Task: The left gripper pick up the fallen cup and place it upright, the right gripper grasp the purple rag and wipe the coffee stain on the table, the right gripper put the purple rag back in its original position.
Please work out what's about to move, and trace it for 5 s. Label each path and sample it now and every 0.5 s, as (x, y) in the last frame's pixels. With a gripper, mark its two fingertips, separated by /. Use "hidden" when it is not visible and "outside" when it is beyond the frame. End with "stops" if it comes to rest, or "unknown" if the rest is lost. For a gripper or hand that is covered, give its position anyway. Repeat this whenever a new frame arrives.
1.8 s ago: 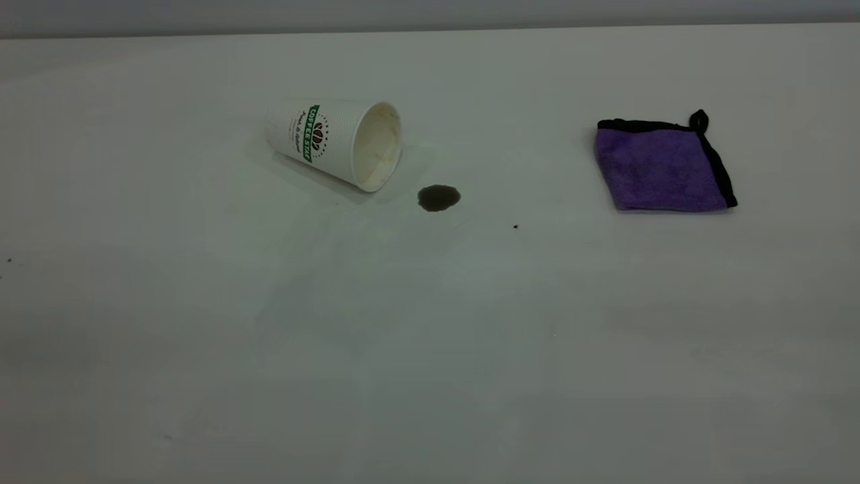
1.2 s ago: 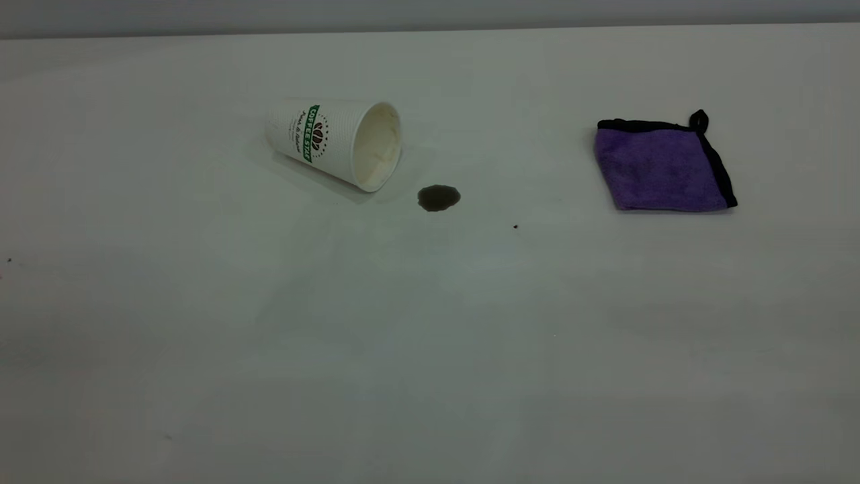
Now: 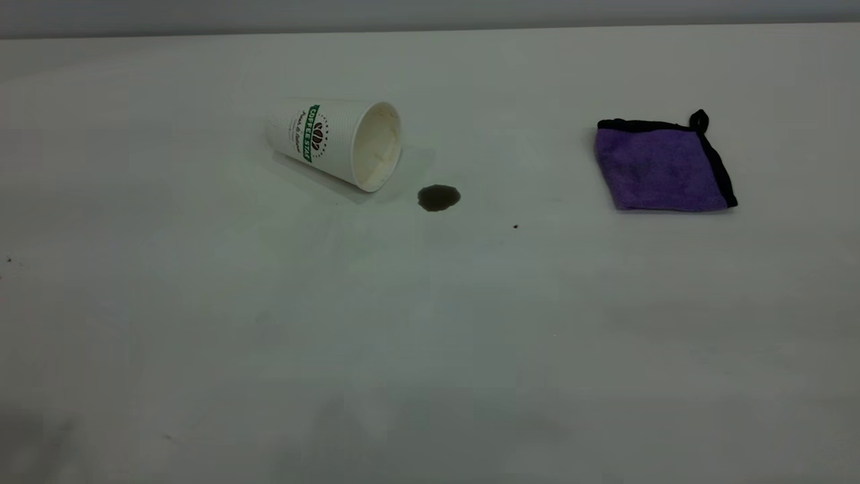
white paper cup: (337, 142) (337, 142) (337, 142) (337, 142) (337, 142) (326, 140) (305, 124) (275, 83) (279, 116) (286, 132) (292, 124)
robot's left gripper: outside (67, 3)/(127, 14) (243, 87)/(296, 116) (344, 59)/(392, 88) (330, 80)/(375, 111) (314, 104)/(355, 137) (278, 97)/(281, 100) (222, 57)/(222, 57) (246, 103)/(246, 103) (253, 127)/(255, 128) (247, 105)/(274, 107)

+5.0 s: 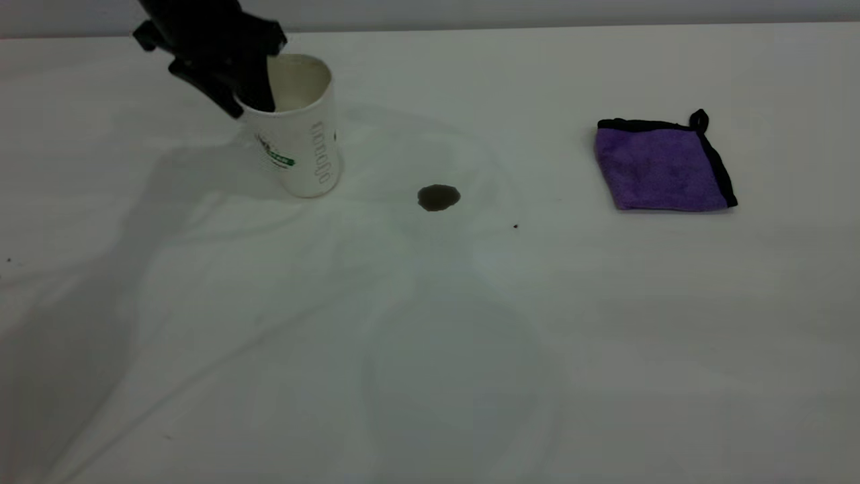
robot's left gripper: (247, 109)/(272, 111) (222, 52)/(255, 55) outside outside outside outside outside outside stops
robot's right gripper: outside outside outside outside outside outside outside outside outside outside (699, 132)/(756, 121)

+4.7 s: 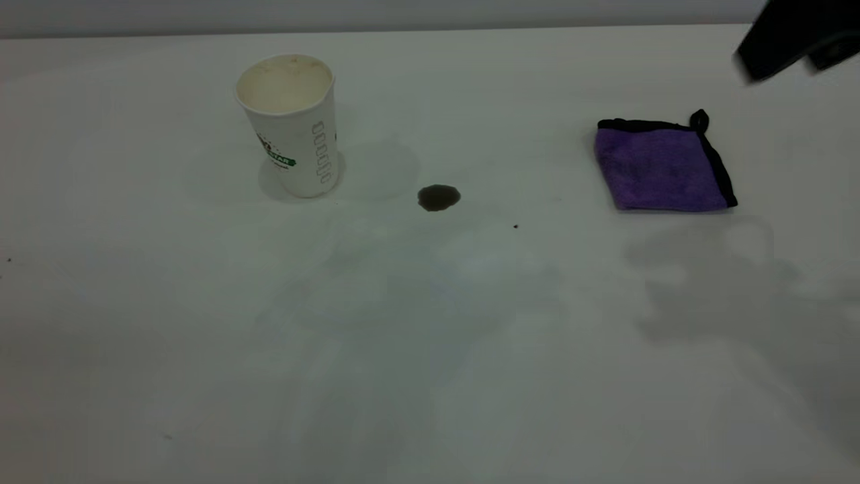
purple rag with black trim: (665, 165) (665, 165) (666, 165) (641, 169) (529, 164) (501, 173) (505, 188) (534, 188) (479, 205) (536, 196) (601, 181)
robot's right gripper: (746, 72)/(809, 62) (667, 145)/(719, 135) (635, 159)/(678, 146) (653, 172)/(660, 169) (519, 172)/(523, 170) (444, 172)/(448, 170) (432, 217)/(436, 216) (544, 194)/(548, 193) (487, 193)/(491, 192) (520, 207)/(523, 205) (676, 161)/(682, 160)

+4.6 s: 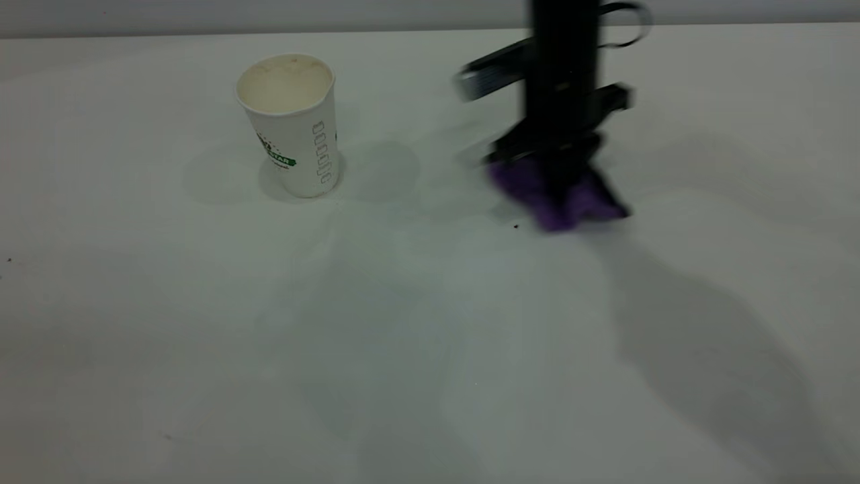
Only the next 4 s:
purple rag with black trim: (558, 191) (612, 179) (666, 167) stops
robot's right gripper: (558, 193)/(561, 191) (673, 161)/(681, 159) (632, 173)/(678, 163) outside (799, 159)/outside outside outside outside outside

